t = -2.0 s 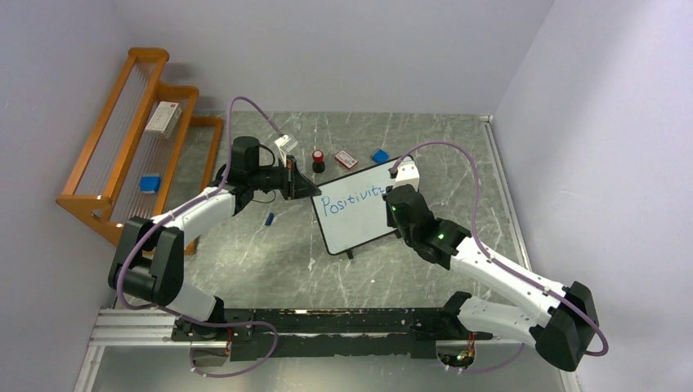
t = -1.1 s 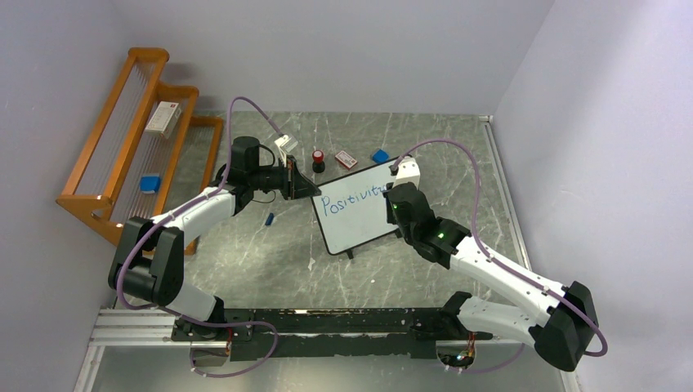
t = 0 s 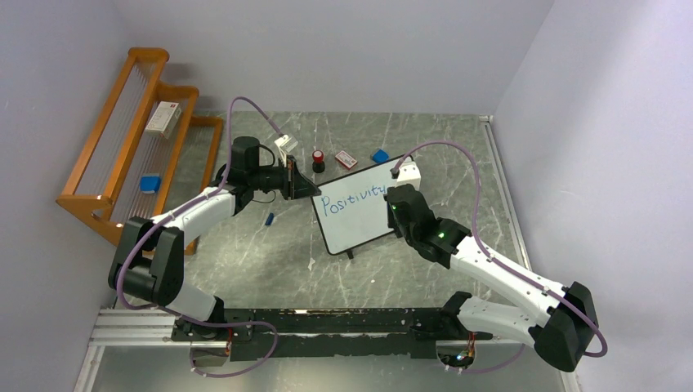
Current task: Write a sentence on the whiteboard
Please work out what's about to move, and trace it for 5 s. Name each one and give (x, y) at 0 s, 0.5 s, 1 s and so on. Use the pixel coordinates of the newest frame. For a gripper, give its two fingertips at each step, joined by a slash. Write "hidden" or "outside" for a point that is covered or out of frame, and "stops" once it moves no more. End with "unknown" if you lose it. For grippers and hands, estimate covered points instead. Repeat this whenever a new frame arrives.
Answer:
white marker: (390, 200) (390, 201) (392, 203) (395, 205) (397, 205) (400, 203) (401, 197) stops
robot's right gripper: (391, 205)/(394, 205) (391, 209)/(393, 208) (387, 208)/(390, 208) (390, 204)/(393, 203) (393, 206)/(396, 206) (401, 207)/(404, 207) (400, 200)/(403, 199) (401, 192)/(403, 192) stops

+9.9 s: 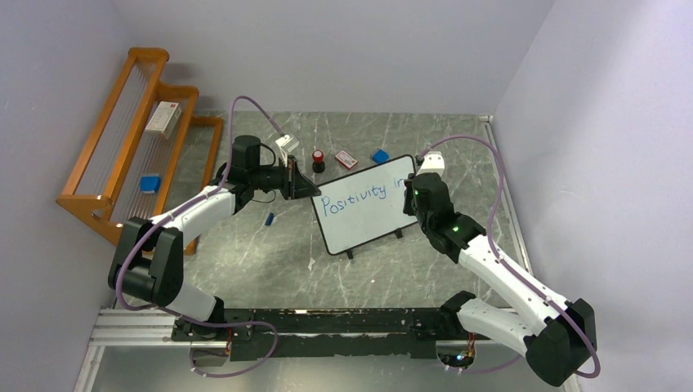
white marker: (410, 191) (413, 193) (405, 202) (389, 215) (373, 228) (363, 235) (358, 236) (355, 235) stops
robot's right gripper: (407, 192)/(410, 192) (409, 196)/(412, 196) (408, 195)/(410, 194) (380, 215)/(383, 214) (369, 228)/(372, 227) (361, 236)/(364, 235) (362, 236)/(364, 235) (361, 235)/(363, 234) (359, 234)/(362, 233) (356, 235)/(359, 234) (355, 239)/(357, 238)

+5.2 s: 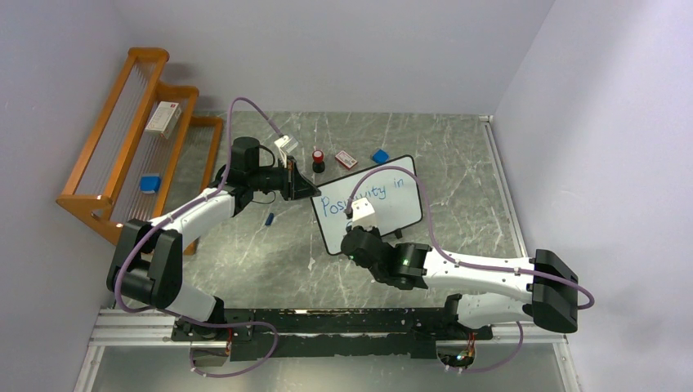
robot's right gripper: (355, 241)/(358, 239) (359, 243)/(362, 241) (362, 240)/(365, 239) (361, 235)/(364, 234) (362, 235)/(364, 234) (363, 238)/(365, 237) (366, 241)/(368, 240) (369, 236)/(372, 235) stops

